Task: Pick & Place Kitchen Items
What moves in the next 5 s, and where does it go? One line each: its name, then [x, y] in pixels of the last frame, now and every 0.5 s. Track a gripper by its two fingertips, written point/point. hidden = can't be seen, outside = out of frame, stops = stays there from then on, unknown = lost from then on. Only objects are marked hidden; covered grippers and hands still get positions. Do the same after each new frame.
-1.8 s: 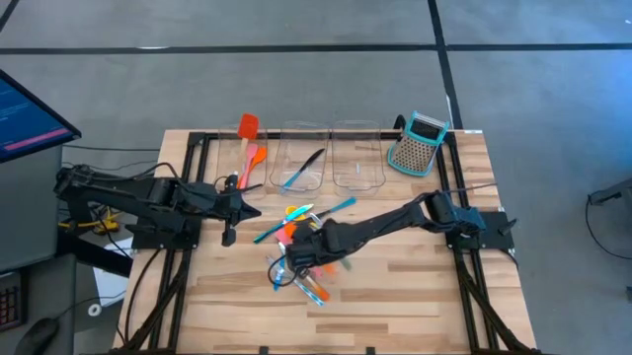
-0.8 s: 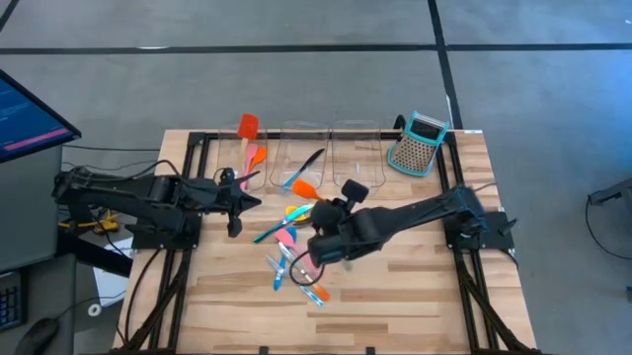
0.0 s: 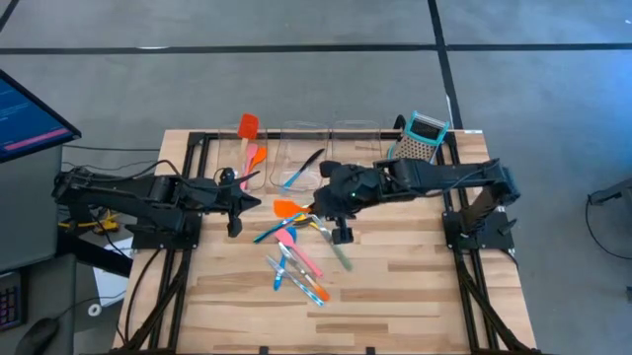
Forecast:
orange silicone spatula: [308, 210] [321, 185] [322, 173] [320, 175] [320, 176] [320, 175] [320, 175] [319, 175] [319, 174] [319, 174] [302, 166]
robot's left gripper: [260, 201]/[261, 201] [265, 199]/[265, 200] [286, 180]/[286, 180] [296, 181]/[296, 181] [298, 171]/[298, 171] [308, 176]/[311, 181] [308, 165]/[315, 176] [308, 158]/[315, 169] [314, 161]/[318, 167] [317, 165]/[317, 166] [311, 159]/[311, 159]
robot's right gripper: [311, 209]/[310, 208] [319, 189]/[319, 188] [320, 170]/[321, 169] [318, 173]/[319, 172] [318, 174]/[319, 173] [318, 173]/[319, 172] [318, 173]/[319, 172] [318, 174]/[319, 173] [318, 174]/[319, 173] [318, 174]/[319, 173] [315, 184]/[325, 171]

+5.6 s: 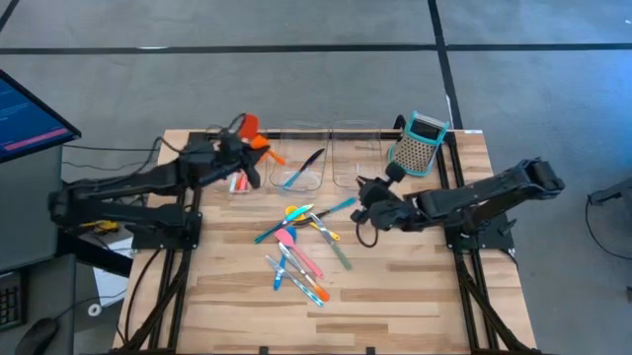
orange silicone spatula: [267, 150] [244, 149] [245, 151] [252, 149] [255, 153] [256, 161] stops
robot's left gripper: [267, 144]/[267, 144] [246, 143]/[246, 143] [249, 149]/[249, 149] [253, 156]/[254, 156] [254, 157]/[255, 158] [254, 152]/[256, 154] [260, 149]/[260, 149] [267, 149]/[267, 149] [244, 177]/[244, 177] [238, 206]/[238, 206] [242, 225]/[242, 225]
robot's right gripper: [357, 179]/[358, 178] [357, 209]/[357, 209] [359, 214]/[359, 213] [360, 215]/[360, 215] [360, 215]/[360, 215] [360, 215]/[360, 215] [360, 215]/[360, 215] [360, 215]/[360, 215] [359, 214]/[359, 214] [358, 213]/[358, 213] [352, 213]/[352, 213]

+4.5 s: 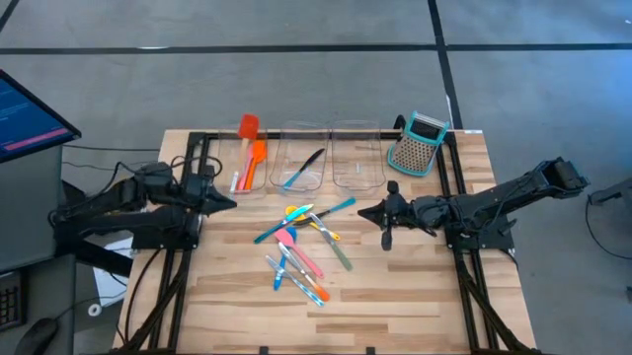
robot's left gripper: [238, 206]/[238, 206] [242, 225]/[242, 225] [240, 230]/[240, 230] [240, 231]/[240, 231] [242, 232]/[242, 232] [247, 234]/[247, 234] stops
robot's right gripper: [358, 213]/[358, 213] [352, 213]/[352, 213] [326, 214]/[326, 214] [333, 231]/[333, 231] [335, 247]/[335, 247] [332, 252]/[337, 249] [335, 249]/[343, 245] [332, 251]/[339, 247] [331, 254]/[337, 251] stops

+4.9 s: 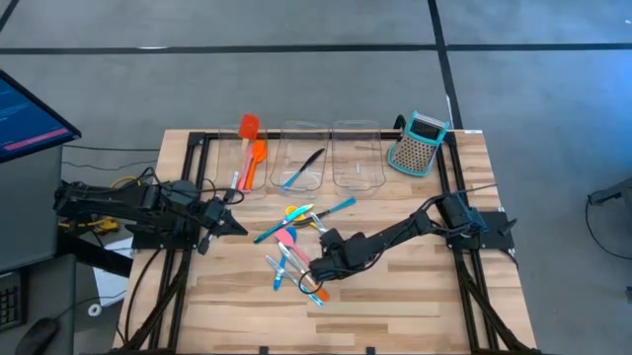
robot's left gripper: [247, 234]/[247, 234] [247, 234]/[247, 234] [248, 233]/[248, 233] [261, 218]/[261, 220] stops

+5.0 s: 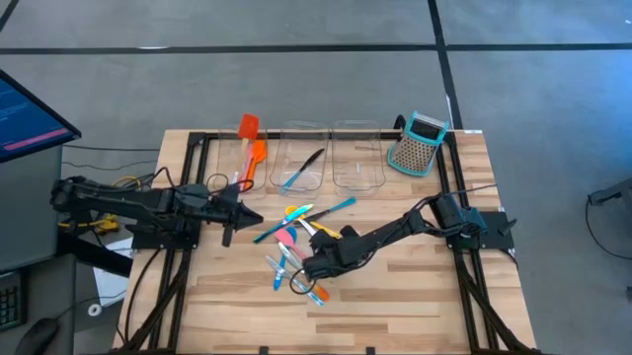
robot's left gripper: [263, 218]/[263, 220] [278, 223]/[278, 224] [289, 223]/[290, 223] [291, 222]/[292, 222] [291, 217]/[292, 217] [292, 214]/[296, 215] [293, 212]/[298, 213] [303, 215]/[307, 217] [304, 223]/[309, 225] stops
robot's right gripper: [326, 248]/[328, 246] [326, 248]/[328, 246] [324, 247]/[326, 246] [323, 247]/[325, 246] [323, 247]/[325, 245] [321, 246]/[322, 245] [318, 244]/[320, 242] [314, 239]/[316, 237] stops

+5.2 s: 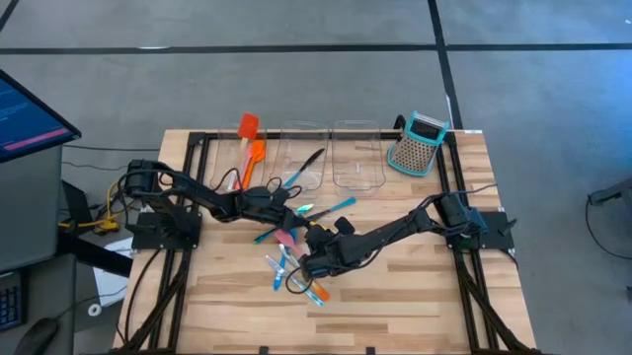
green-handled knife: [318, 243] [319, 240] [321, 238] [319, 230] [307, 201] [301, 181] [305, 175] [309, 168] [309, 167] [299, 169] [292, 170]
robot's left gripper: [309, 222]/[309, 222] [310, 222]/[310, 222] [310, 221]/[310, 221] [312, 216]/[312, 216] [289, 184]/[289, 184] [292, 157]/[292, 157] [293, 137]/[293, 137] [304, 147]/[304, 147] [305, 150]/[305, 150] [299, 142]/[299, 142] [293, 149]/[293, 149]
robot's right gripper: [316, 238]/[318, 236] [315, 242]/[320, 236] [316, 254]/[325, 241] [337, 265]/[343, 253] [345, 259]/[346, 258] [345, 254]/[345, 254] [368, 239]/[368, 239] [376, 238]/[376, 238] stops

